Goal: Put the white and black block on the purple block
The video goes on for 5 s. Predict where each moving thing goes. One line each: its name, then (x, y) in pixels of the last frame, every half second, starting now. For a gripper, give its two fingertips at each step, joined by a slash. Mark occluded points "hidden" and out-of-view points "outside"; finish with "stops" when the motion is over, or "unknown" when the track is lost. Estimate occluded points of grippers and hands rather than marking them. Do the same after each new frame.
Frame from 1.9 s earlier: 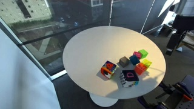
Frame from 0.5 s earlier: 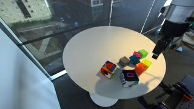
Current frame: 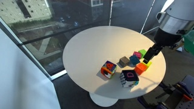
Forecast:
gripper: (155, 54)/(146, 62) (154, 60)/(144, 67) (154, 65)/(143, 72) (152, 66)/(141, 72) (152, 66)/(141, 72) (151, 66)/(139, 72) (146, 69)/(134, 75) (142, 71)/(129, 76) (137, 71)/(124, 75) (134, 73)/(121, 77) (134, 72)/(122, 76)

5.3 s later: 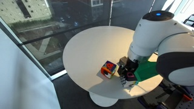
white and black patterned block: (129, 79) (129, 79) (129, 78) (129, 77) (129, 71) (129, 65) (135, 59) (141, 52) (144, 49) (144, 49) (142, 49)
gripper: (135, 71)/(122, 75) (135, 71)/(123, 76) (135, 71)/(124, 76) (131, 71)/(126, 73) (130, 69)/(127, 70) (131, 62)/(129, 63) (136, 54)/(134, 55) (143, 47)/(140, 48) (145, 45)/(143, 45) (145, 44)/(143, 45) (144, 45)/(141, 46)

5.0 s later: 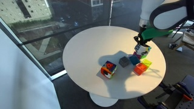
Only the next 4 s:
gripper: (144, 45)/(141, 46) (145, 45)/(137, 47) (147, 41)/(134, 44) (147, 38)/(135, 41) (148, 39)/(136, 43) (156, 40)/(144, 46) (167, 39)/(156, 46) (176, 33)/(165, 40) (184, 30)/(173, 37)

